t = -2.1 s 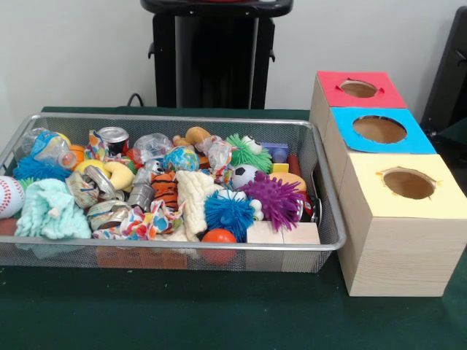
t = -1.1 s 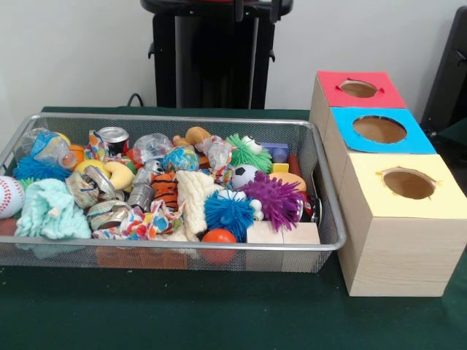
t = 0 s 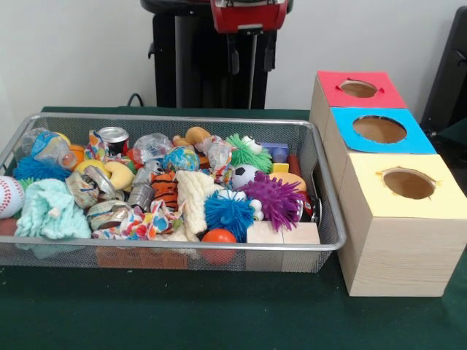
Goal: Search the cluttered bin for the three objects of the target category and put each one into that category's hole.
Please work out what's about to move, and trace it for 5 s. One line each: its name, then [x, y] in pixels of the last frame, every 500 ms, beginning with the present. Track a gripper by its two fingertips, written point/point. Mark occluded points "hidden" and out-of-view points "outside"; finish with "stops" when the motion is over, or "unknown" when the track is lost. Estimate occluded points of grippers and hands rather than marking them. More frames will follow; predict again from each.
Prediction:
gripper: [263, 68]/[238, 70] [250, 81]/[223, 83] [210, 79]/[182, 80] [191, 70]/[161, 70] [195, 72]/[164, 72] [199, 75]/[168, 75] [203, 69]/[172, 69] [192, 62]/[161, 62] [133, 83]/[101, 84] [91, 99]/[59, 101] [94, 122]/[64, 126]

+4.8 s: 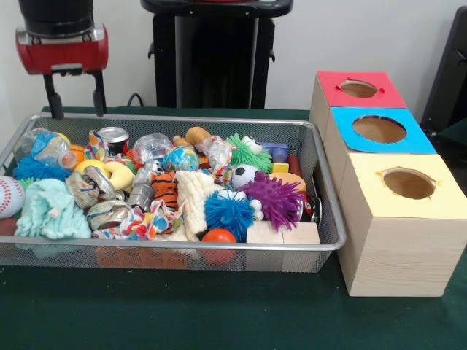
gripper: [92, 117]/[61, 121] [100, 140]/[72, 145] [73, 133]/[45, 138] [18, 107]/outside [30, 113]/outside [58, 122]/[31, 128] [68, 131]/[42, 137] [70, 137]/[44, 143] [78, 141]/[52, 148] [77, 143]/[51, 149] [64, 139]/[38, 145]

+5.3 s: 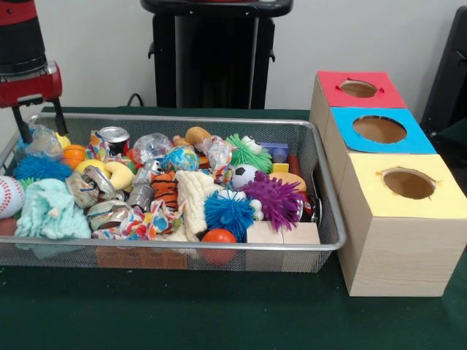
crushed clear plastic bottle with blue label: [40, 142] [36, 143] [33, 136] [33, 134] [38, 119] [70, 66] [156, 34] [256, 24] [268, 23] [288, 28] [313, 35]
gripper: [57, 137]/[31, 143] [55, 143]/[30, 150] [50, 143]/[31, 149] [48, 143]/[32, 148] [50, 128]/[34, 132] [66, 68]/[49, 71] [158, 31]/[141, 34] [265, 22]/[250, 24] [283, 22]/[266, 22] [290, 29]/[274, 28] [325, 34]/[310, 34]

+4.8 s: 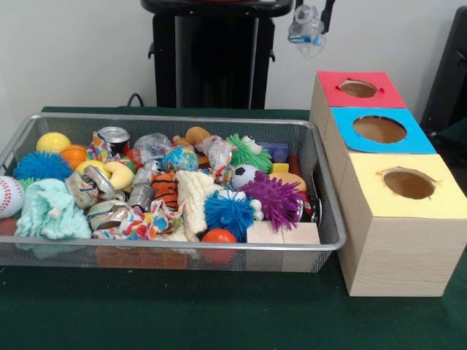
crushed clear plastic bottle with blue label: [306, 31] [322, 39] [325, 63] [331, 62] [355, 61] [376, 60] [386, 59] [394, 60] [386, 72] [377, 81] [376, 82]
gripper: [312, 32]/[297, 32] [331, 39]/[316, 39] [335, 61]/[320, 61] [336, 69]/[322, 69] [363, 69]/[349, 69] [385, 63]/[371, 64] [391, 66]/[377, 67] [403, 67]/[387, 68] [401, 80]/[385, 80] [386, 92]/[365, 92] [387, 92]/[363, 92]

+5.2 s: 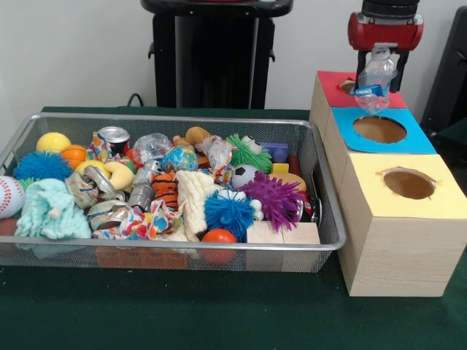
crushed clear plastic bottle with blue label: [376, 82] [374, 82] [373, 82] [372, 85] [374, 95] [378, 120] [380, 133] hidden hidden hidden hidden
gripper: [387, 91]/[363, 91] [386, 92]/[362, 92] [386, 93]/[361, 93] [384, 95]/[359, 94] [387, 111]/[362, 111] [393, 122]/[367, 122] [393, 121]/[368, 122] [392, 117]/[367, 118] [372, 68]/[346, 67] [290, 42]/[262, 39] [228, 70]/[202, 65]

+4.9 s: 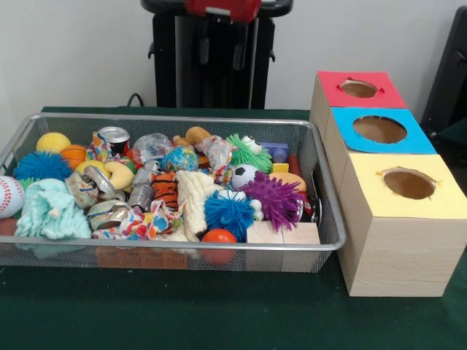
gripper: [240, 57]/[213, 53] [223, 87]/[198, 85] [201, 92]/[175, 91] [158, 80]/[133, 79] [159, 89]/[133, 89] [153, 94]/[128, 94] [139, 101]/[115, 101] [141, 113]/[118, 114] [147, 119]/[125, 121] stops

